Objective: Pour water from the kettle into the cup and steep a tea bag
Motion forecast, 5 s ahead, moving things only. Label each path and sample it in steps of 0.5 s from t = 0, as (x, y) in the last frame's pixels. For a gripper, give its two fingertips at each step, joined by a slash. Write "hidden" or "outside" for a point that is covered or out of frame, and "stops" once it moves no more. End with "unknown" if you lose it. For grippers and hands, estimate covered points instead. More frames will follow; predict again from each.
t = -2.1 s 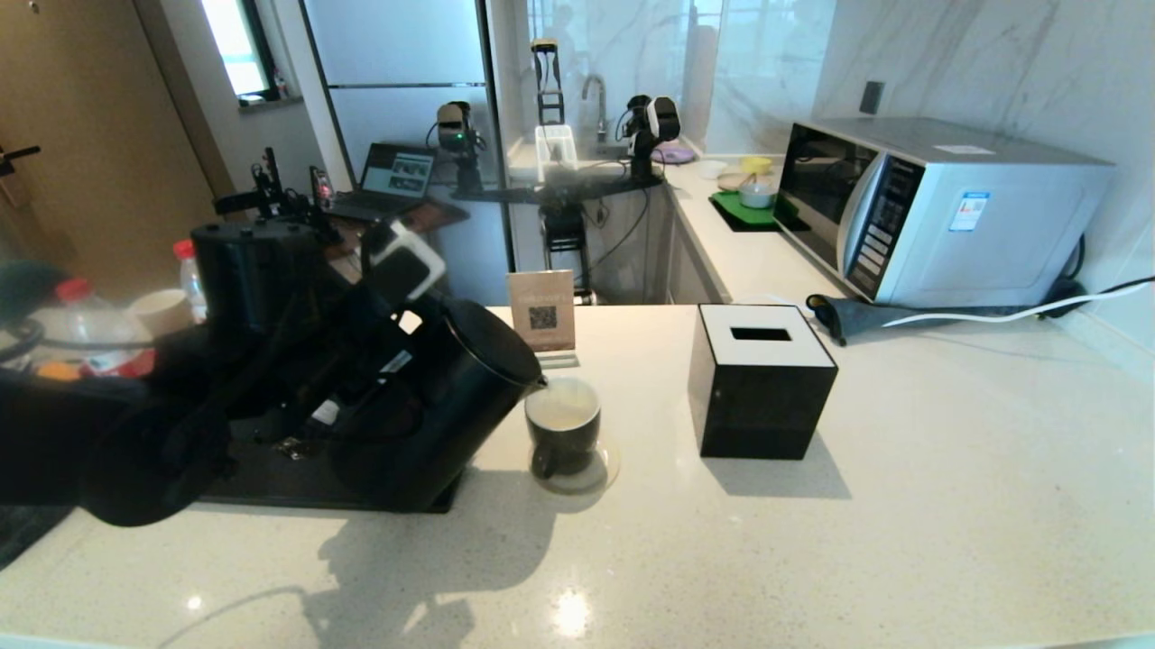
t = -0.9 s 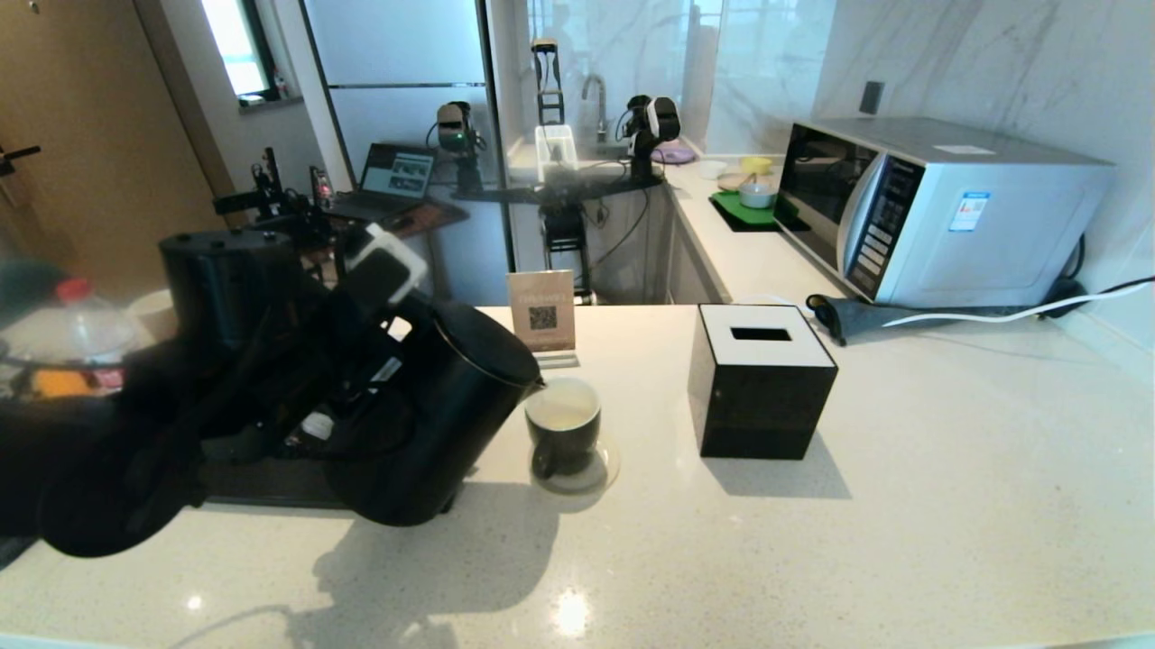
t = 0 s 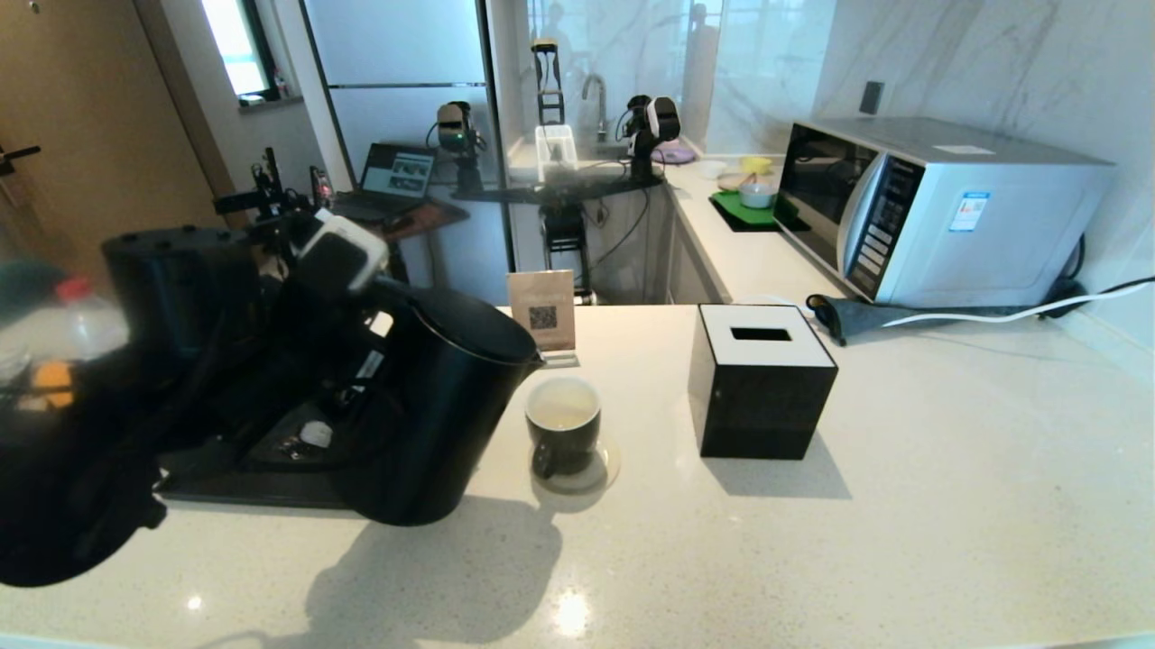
black electric kettle: (422, 400) (405, 407) (319, 402) (239, 386) (163, 367) (121, 333) (121, 326) (151, 340) (184, 362) (211, 376) (233, 378)
robot's left gripper: (354, 288)/(377, 300) (321, 297)/(347, 307) (199, 293)/(233, 299) (67, 306)/(109, 306) outside/(6, 300) outside outside outside/(3, 290) (35, 339)/(68, 332) (73, 345)/(102, 339) (116, 354)/(143, 349)

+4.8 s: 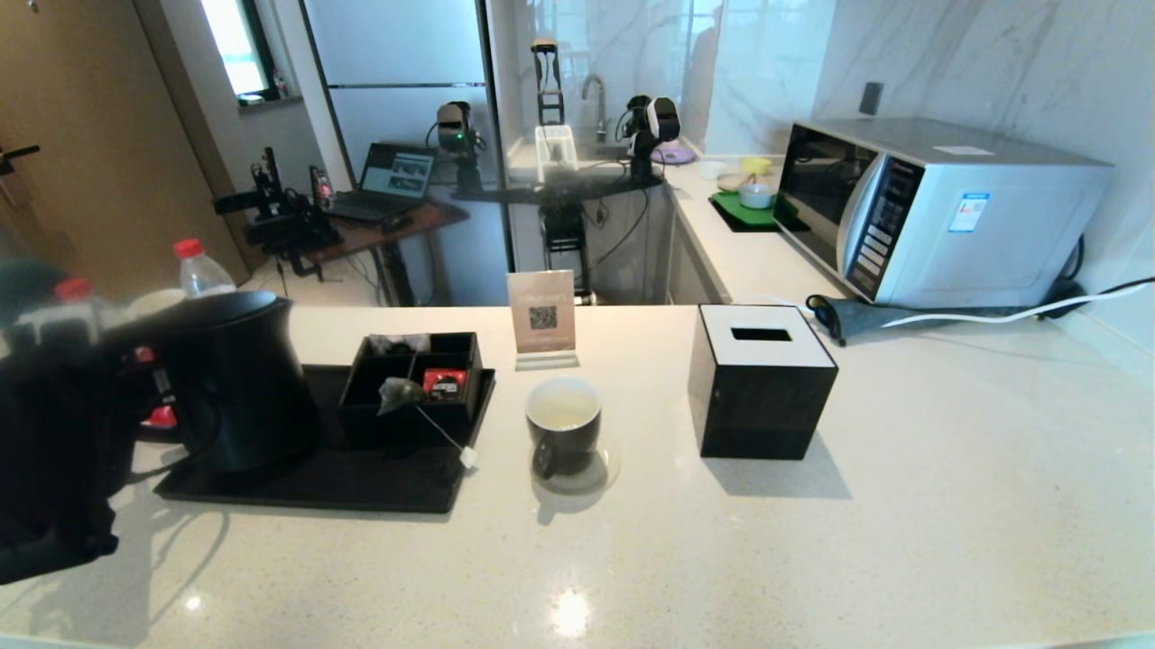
black electric kettle: (227, 380) (240, 375) (244, 371) stops
robot's left gripper: (103, 353)/(130, 348) (131, 362)/(156, 356) (140, 367)/(164, 361) (143, 366)/(167, 361) (141, 368)/(170, 362) (117, 376)/(193, 359) (100, 382)/(197, 360) (79, 399)/(189, 373) (59, 406)/(180, 377) (35, 427)/(167, 395) (30, 440)/(138, 413)

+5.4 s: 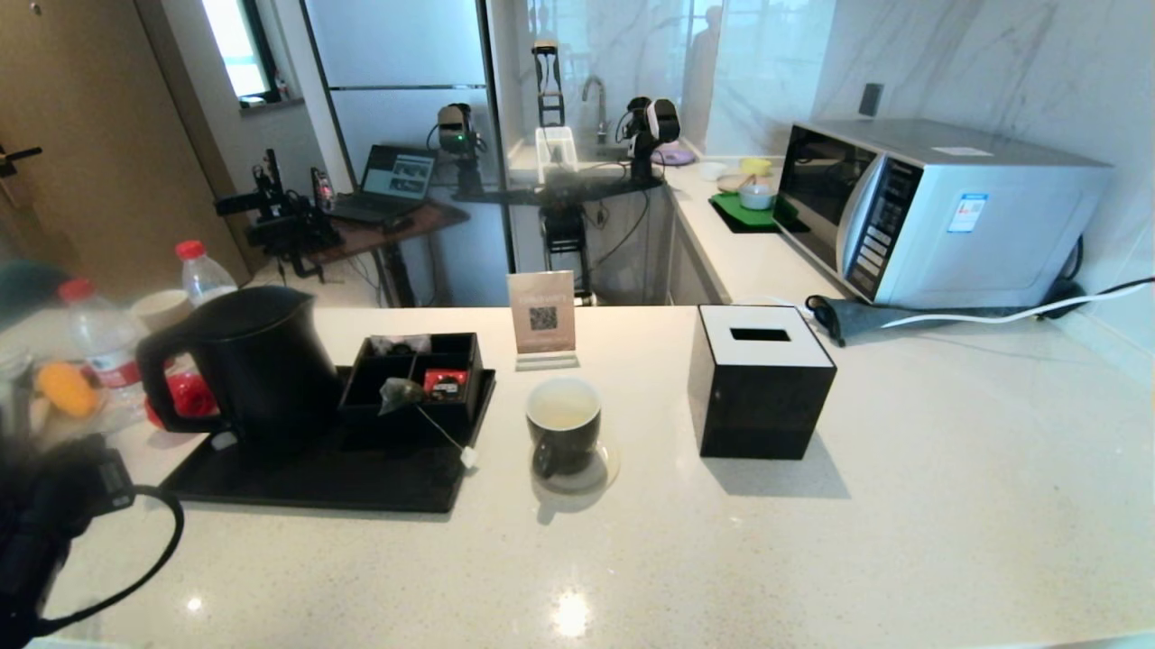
robot's left gripper: (56, 448)/(81, 442) (38, 452)/(42, 451) (82, 424)/(86, 423) (201, 399)/(204, 399) (273, 398)/(276, 398) (275, 384)/(278, 384) (300, 335)/(302, 335) (317, 336)/(319, 336) (335, 340)/(389, 338) (348, 357)/(418, 353) (363, 369)/(437, 365)

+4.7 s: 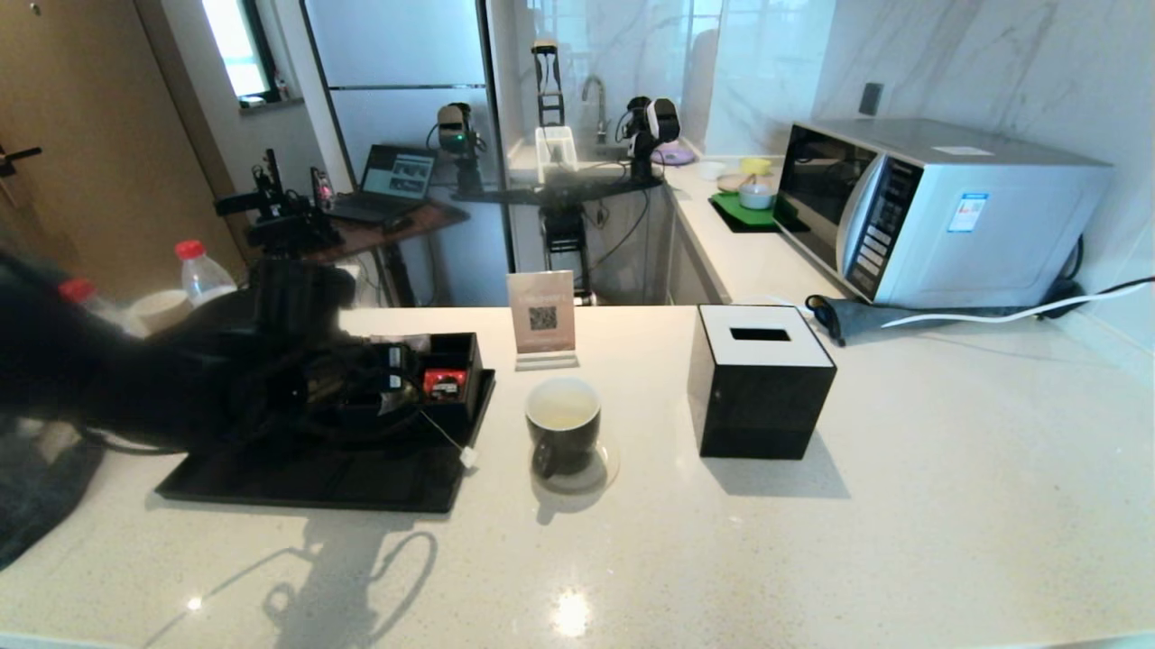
tea bag with string and tag: (402, 393) (402, 393) (402, 393) (402, 393) (402, 393) (402, 391) (401, 381) (395, 366) (389, 340) (378, 308) (357, 276)
robot's left gripper: (353, 359)/(426, 355) (366, 374)/(440, 371) (371, 381)/(447, 378) (375, 385)/(450, 382) (393, 387)/(436, 386) (414, 384)/(418, 384) (411, 374)/(415, 374) (400, 371)/(404, 371) (396, 343)/(401, 343) (401, 308)/(406, 308) (375, 275)/(381, 275)

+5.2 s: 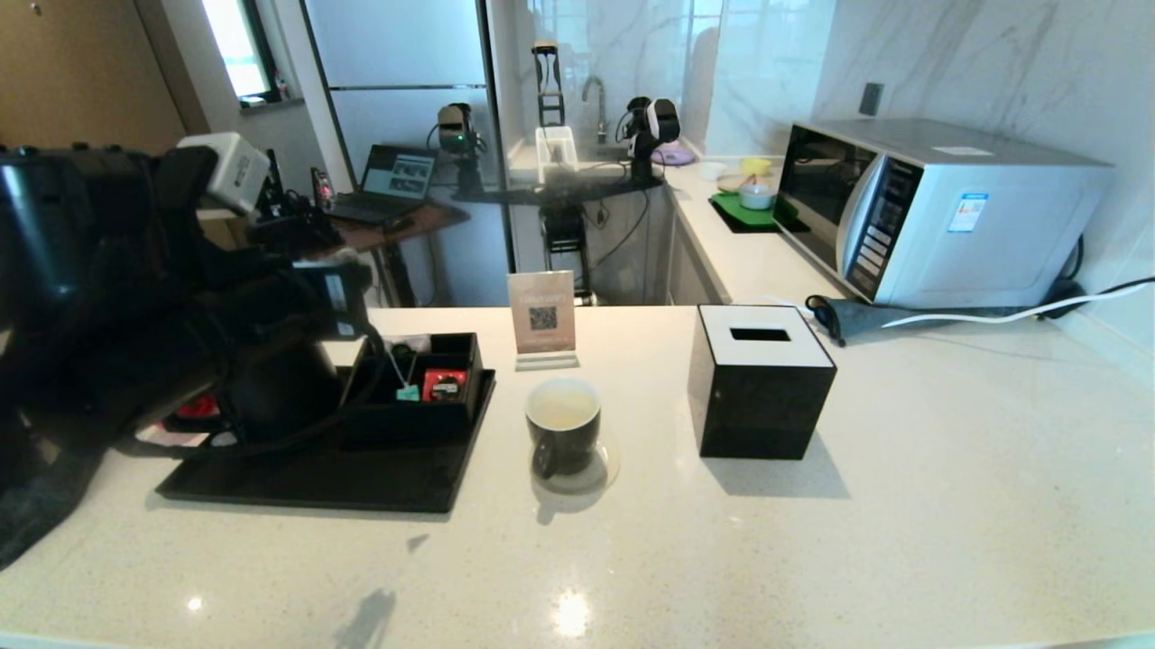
tea bag with string and tag: (348, 263) (348, 258) (369, 255) (366, 240) (380, 241) (398, 256) (403, 275) (399, 270) (394, 264) (393, 258) (419, 240)
robot's left gripper: (367, 267)/(372, 266) (369, 263)/(374, 263) (390, 260)/(395, 260) (381, 236)/(387, 236) (405, 243)/(411, 243) (427, 255)/(433, 256) (432, 278)/(438, 279) (428, 274)/(434, 275) (423, 269)/(429, 270) (422, 262)/(428, 263) (446, 244)/(452, 244)
robot's right gripper: outside outside outside outside outside outside outside outside outside (1098, 400)/(1100, 398) (799, 325)/(800, 324)

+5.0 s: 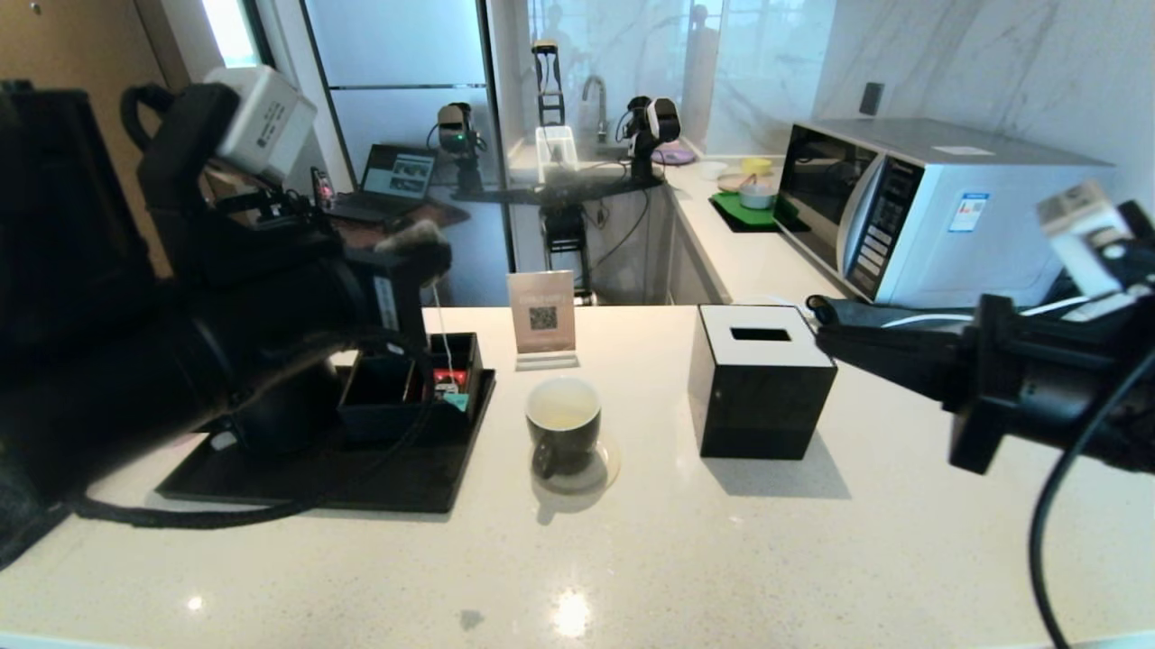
tea bag with string and tag: (419, 240) (444, 221) (457, 208) (470, 196) (488, 190) (497, 192) (499, 208) (499, 243) (497, 296) (488, 337) (480, 364)
robot's left gripper: (446, 244)/(452, 244) (469, 226)/(475, 227) (480, 218)/(486, 219) (496, 200)/(503, 201) (513, 192)/(520, 193) (523, 196)/(530, 197) (527, 216)/(533, 217) (526, 245)/(532, 247) (529, 296)/(536, 298) (521, 338)/(528, 340) (512, 365)/(518, 368)
robot's right gripper: (799, 325)/(800, 324) (615, 351)/(634, 324) (515, 383)/(559, 322) (460, 398)/(515, 325) (430, 385)/(493, 314) (447, 372)/(480, 336) (464, 353)/(466, 352) (472, 344)/(474, 342) (499, 291)/(500, 290) (502, 261)/(503, 260) (502, 244)/(504, 243)

